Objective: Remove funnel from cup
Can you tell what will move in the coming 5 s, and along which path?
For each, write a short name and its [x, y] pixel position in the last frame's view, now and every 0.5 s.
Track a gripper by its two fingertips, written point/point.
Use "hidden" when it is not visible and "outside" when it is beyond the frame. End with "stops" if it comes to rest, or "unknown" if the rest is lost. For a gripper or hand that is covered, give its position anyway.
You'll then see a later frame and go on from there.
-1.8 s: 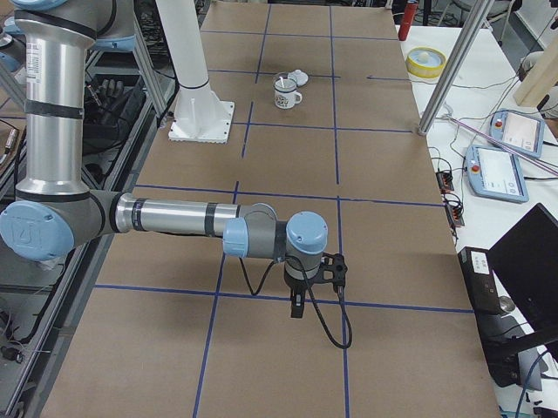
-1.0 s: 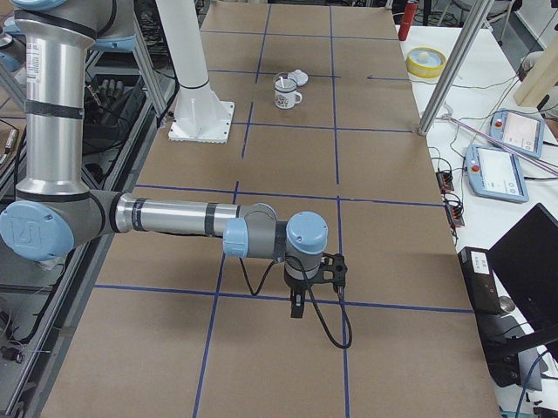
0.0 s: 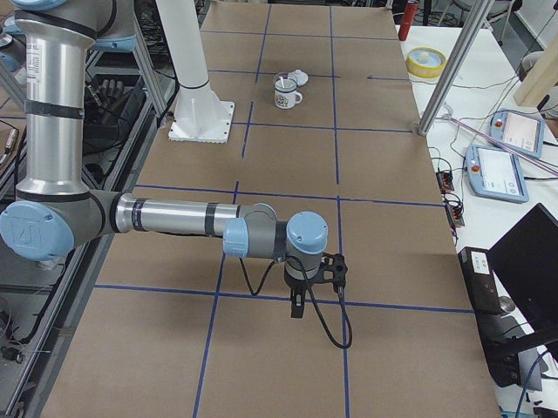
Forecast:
clear glass funnel: [285, 83] [285, 83] [285, 83] [285, 83] [285, 83] [286, 82] [287, 80] [293, 67] [314, 53] [333, 45] [342, 59]
robot's left gripper: outside/[328, 2] [318, 24]/[318, 31] [302, 49]/[302, 58] [293, 69]/[291, 80] [289, 84]/[288, 95] [288, 90]/[288, 96] [287, 91]/[287, 92] [290, 72]/[290, 73] [307, 48]/[307, 48] [342, 43]/[343, 43] [365, 48]/[365, 47]

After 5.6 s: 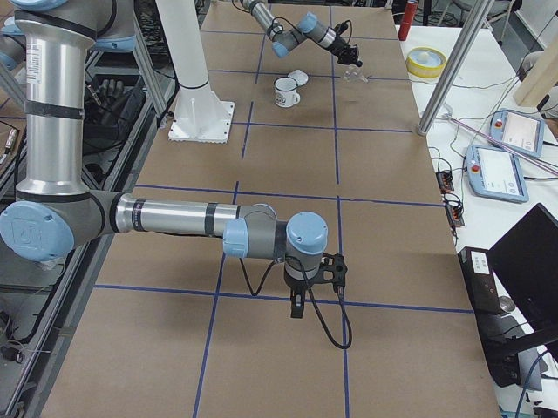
robot's left gripper: [360, 68]/[361, 68] [355, 77]/[355, 77] [355, 78]/[355, 77] [352, 79]/[357, 76] [347, 79]/[358, 73] [333, 77]/[342, 77] [317, 65]/[323, 70] [313, 61]/[317, 69] [308, 66]/[311, 75] [300, 73]/[302, 82] [299, 74]/[300, 80]

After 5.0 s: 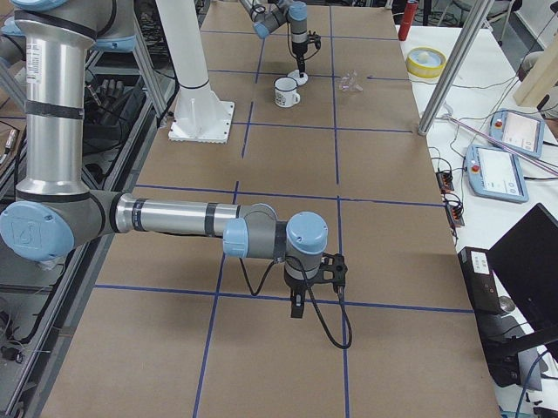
white lid with knob: [297, 77] [297, 77] [297, 77] [296, 76] [294, 74] [292, 73] [290, 72] [287, 74] [285, 78] stops
robot's left gripper: [299, 74]/[300, 80] [298, 72]/[299, 79] [297, 73]/[298, 78] [296, 73]/[296, 76] [293, 61]/[294, 65] [298, 49]/[299, 53] [291, 62]/[293, 66] [286, 71]/[287, 76] stops

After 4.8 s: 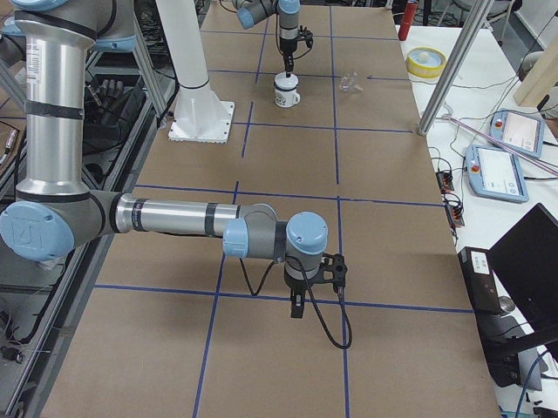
robot's left gripper: [286, 76]/[288, 80] [286, 72]/[288, 81] [286, 70]/[288, 81] [286, 73]/[290, 83] [289, 82]/[294, 91] [289, 88]/[293, 97] [289, 89]/[292, 98] [293, 78]/[297, 85] [315, 47]/[317, 53] [330, 15]/[330, 24] outside/[322, 6]

